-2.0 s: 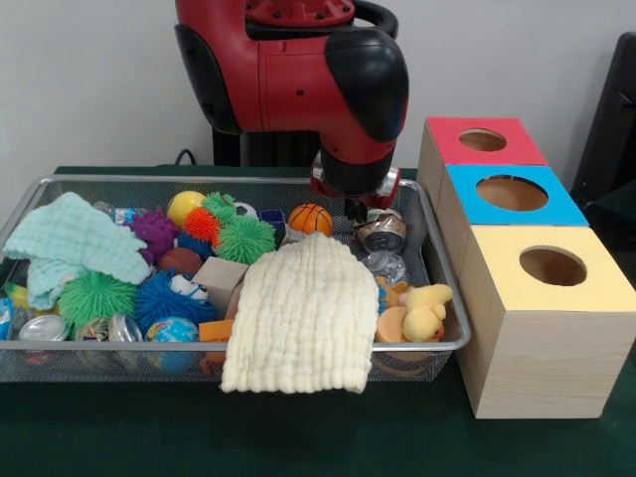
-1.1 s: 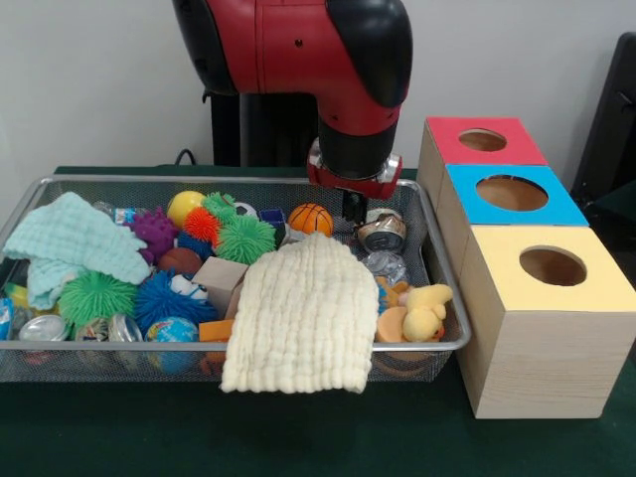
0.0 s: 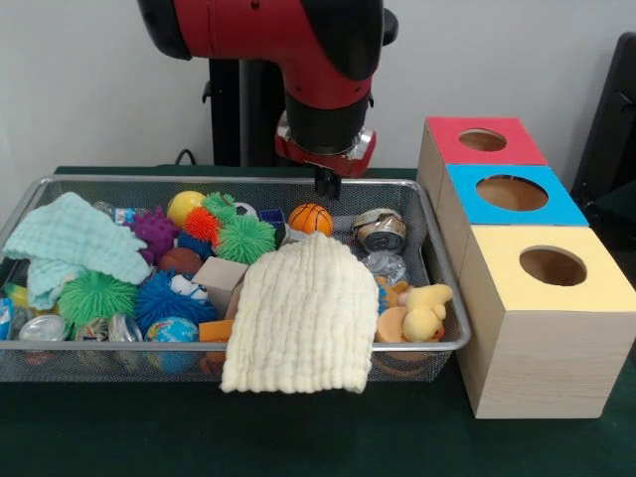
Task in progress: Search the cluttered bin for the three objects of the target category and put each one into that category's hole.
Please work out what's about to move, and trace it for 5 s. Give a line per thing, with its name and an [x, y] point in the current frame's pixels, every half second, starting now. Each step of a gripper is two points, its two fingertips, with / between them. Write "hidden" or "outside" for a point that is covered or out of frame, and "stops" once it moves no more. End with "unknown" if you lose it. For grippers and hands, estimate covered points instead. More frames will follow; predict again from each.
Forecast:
gripper: [325, 194]/[325, 194] [304, 192]/[304, 192] [287, 201]/[287, 201] [283, 207]/[283, 207] [265, 217]/[265, 217] [245, 222]/[245, 222] [222, 226]/[222, 226] [207, 238]/[207, 238] [203, 252]/[203, 252] [193, 261]/[193, 261] [173, 259]/[173, 259]

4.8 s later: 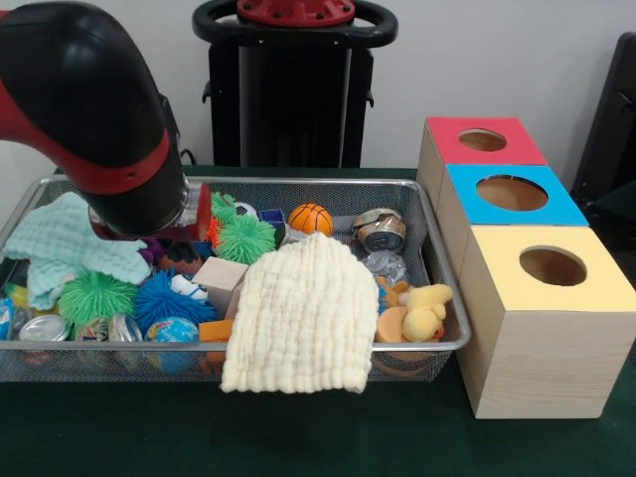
gripper: [184, 260]/[184, 260] [158, 260]/[158, 260] [129, 256]/[129, 256] [105, 250]/[105, 250] [83, 239]/[83, 239] [66, 227]/[66, 227] [56, 216]/[56, 216] [61, 213]/[51, 215] [80, 210]/[41, 217] [82, 208]/[43, 215] [86, 202]/[48, 209]

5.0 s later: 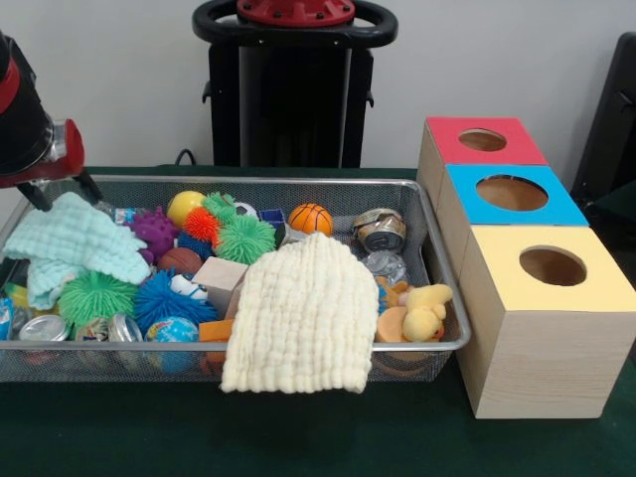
gripper: [86, 202]/[48, 209] [97, 197]/[61, 205] [104, 201]/[69, 209] [109, 216]/[75, 224] [109, 227]/[74, 235] [99, 246]/[63, 254] [99, 251]/[63, 258] [111, 247]/[76, 255] [116, 246]/[81, 254] [117, 245]/[83, 254] [109, 249]/[75, 256]

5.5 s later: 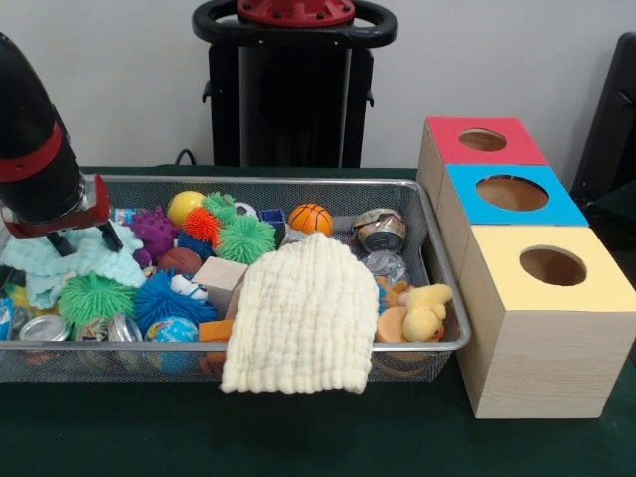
mint green cloth: [70, 252] [70, 252] [70, 252] [73, 254] [81, 253] [105, 241] [131, 228] [155, 227] [174, 232] [194, 231] [223, 224]
gripper: [108, 251]/[73, 259] [89, 255]/[85, 256] [87, 256]/[87, 256] [88, 256]/[88, 256] [99, 257]/[99, 257] [134, 241]/[134, 241] [162, 216]/[162, 216] [190, 212]/[190, 212] [205, 227]/[205, 227] [225, 228]/[225, 228] [261, 215]/[261, 215]

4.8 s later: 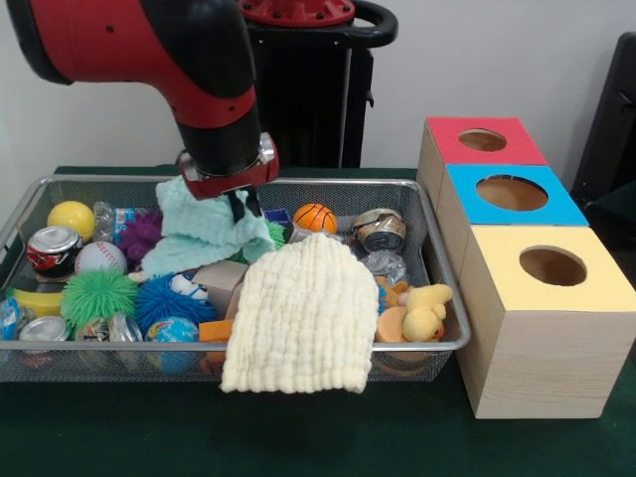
mint green cloth: [208, 229] [233, 222] [239, 222] [238, 221] [237, 219] [237, 217] stops
gripper: [245, 221]/[245, 221] [276, 210]/[276, 210] [277, 210]/[277, 210] [276, 210]/[276, 210] [293, 204]/[264, 210] [296, 201]/[264, 209] [297, 202]/[266, 209] [304, 201]/[272, 208] [304, 204]/[270, 212] [287, 206]/[251, 213] [253, 209]/[217, 215]

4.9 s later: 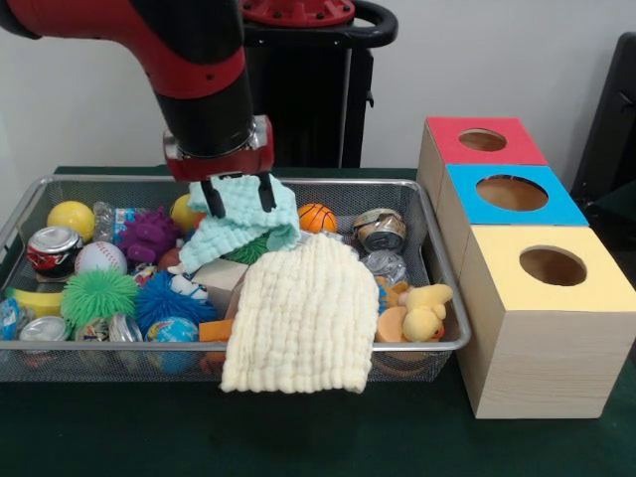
gripper: [258, 209]/[222, 215] [227, 211]/[190, 216] [193, 223]/[157, 227] [174, 229]/[138, 232] [169, 230]/[134, 233] [169, 231]/[134, 234] [166, 237]/[132, 240] [170, 252]/[136, 256] [165, 257]/[131, 261] stops

